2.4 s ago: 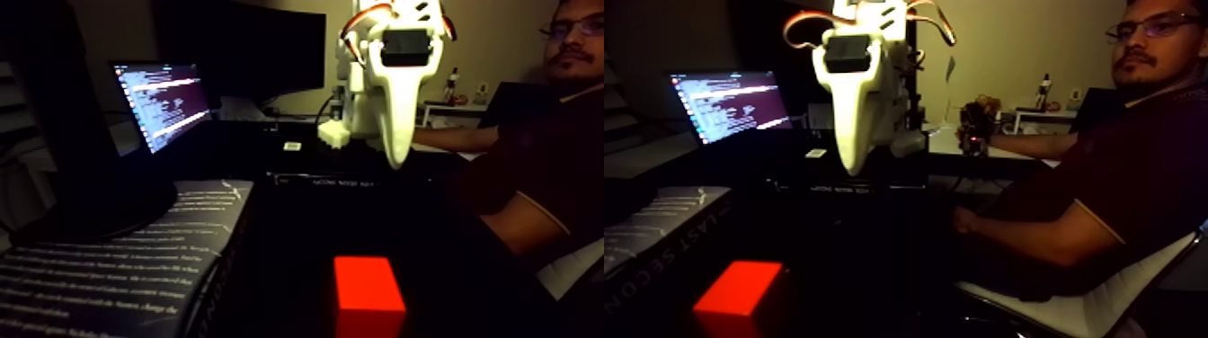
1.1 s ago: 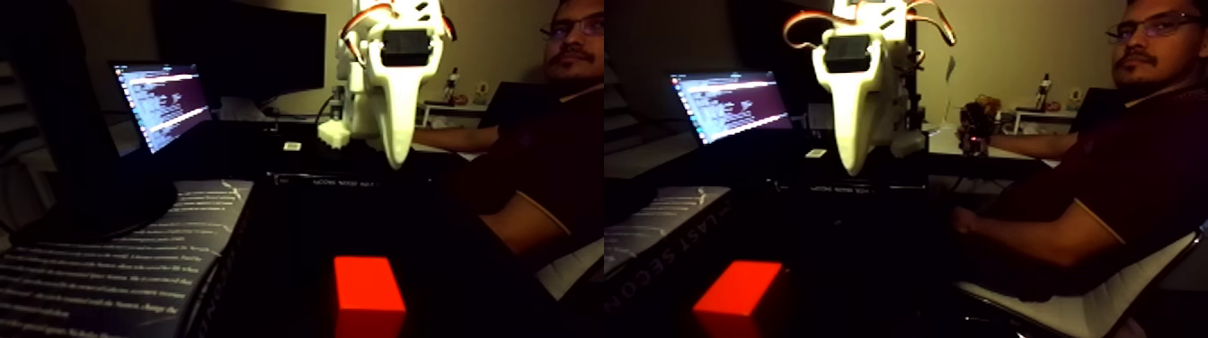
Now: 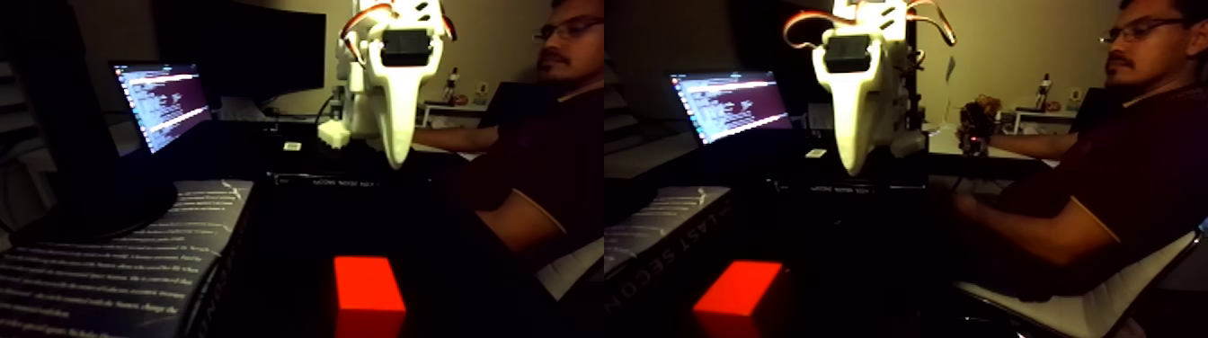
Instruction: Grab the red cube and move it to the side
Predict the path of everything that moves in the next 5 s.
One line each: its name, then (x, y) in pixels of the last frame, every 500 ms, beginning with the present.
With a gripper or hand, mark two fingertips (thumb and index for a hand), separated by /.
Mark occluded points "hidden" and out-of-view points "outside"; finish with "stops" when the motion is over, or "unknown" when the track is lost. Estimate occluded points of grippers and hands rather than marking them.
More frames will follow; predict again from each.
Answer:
white gripper: (396, 166)/(391, 157) (396, 166)/(391, 157) (395, 165)/(390, 156) (397, 152)/(390, 145) (398, 131)/(390, 128) (402, 114)/(392, 112) (386, 139)/(375, 133) (396, 205)/(365, 172) (442, 234)/(382, 184) (470, 313)/(383, 219) (417, 336)/(355, 238)
hand on the left: (981, 119)/(968, 123) (981, 119)/(968, 123) (981, 117)/(968, 119) (980, 108)/(967, 109) (978, 98)/(966, 97) (977, 92)/(965, 90) stops
hand on the right: (957, 194)/(946, 204) (965, 147)/(954, 153) (971, 125)/(959, 129) (974, 113)/(963, 117) (975, 99)/(963, 105) (973, 90)/(961, 96) stops

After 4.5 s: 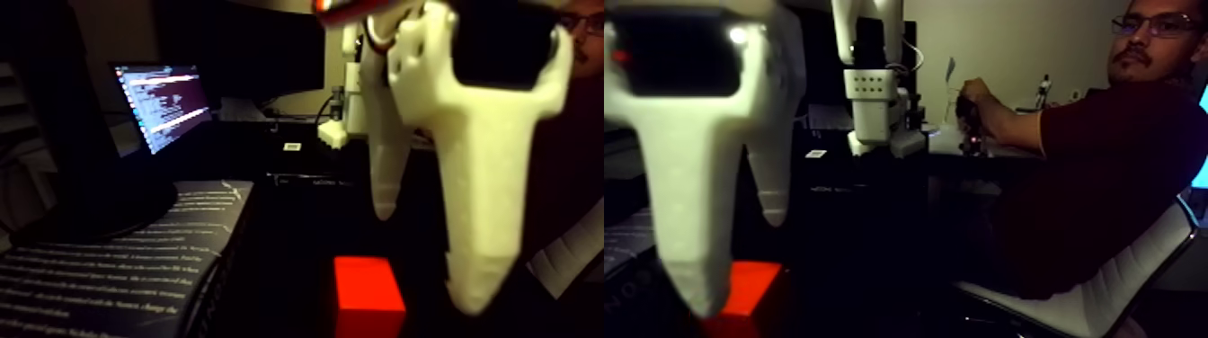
red cube: (370, 296) (370, 296) (370, 296) (370, 296) (370, 297) (369, 298) (366, 293) (368, 269) (389, 169) (269, 107) (206, 146)
white gripper: (470, 313)/(383, 219) (417, 336)/(355, 238) (430, 336)/(362, 250) (429, 336)/(362, 261) (409, 336)/(353, 270) (397, 336)/(352, 271) (380, 330)/(351, 271) (377, 301)/(355, 250) (404, 184)/(375, 150) (266, 112)/(271, 97) (194, 156)/(212, 139)

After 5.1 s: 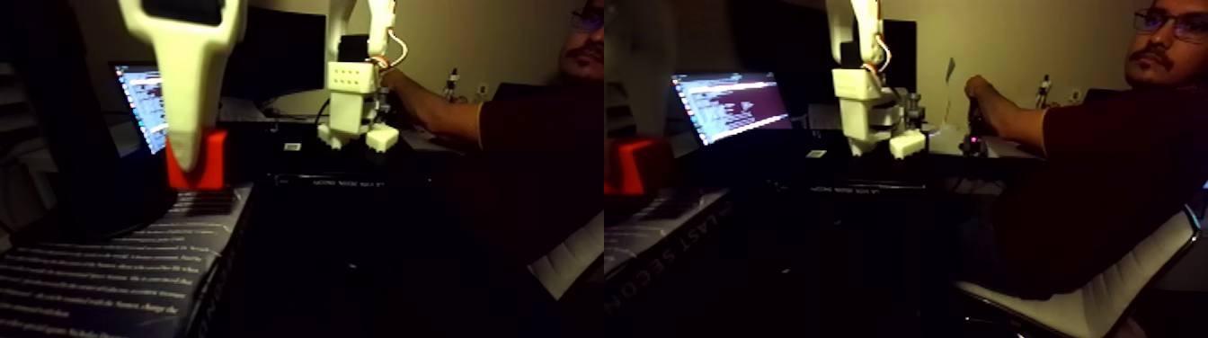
red cube: (198, 159) (185, 194) (166, 210) stops
white gripper: (185, 170)/(204, 151) (168, 208)/(191, 185) (153, 230)/(193, 181) (238, 117)/(251, 100) (398, 119)/(353, 111) (378, 169)/(370, 159) (389, 179)/(382, 167) (391, 177)/(384, 166) (388, 176)/(381, 164) stops
hand on the left: (980, 87)/(968, 87) (981, 87)/(970, 87) (981, 87)/(968, 87) (980, 89)/(968, 89) (980, 96)/(968, 96) (980, 106)/(968, 107) (981, 111)/(968, 113) stops
hand on the right: (976, 83)/(966, 89) (978, 83)/(968, 89) (976, 83)/(966, 91) (974, 85)/(963, 93) (974, 93)/(963, 100) (972, 102)/(961, 109) (973, 111)/(961, 116) (974, 116)/(962, 122) stops

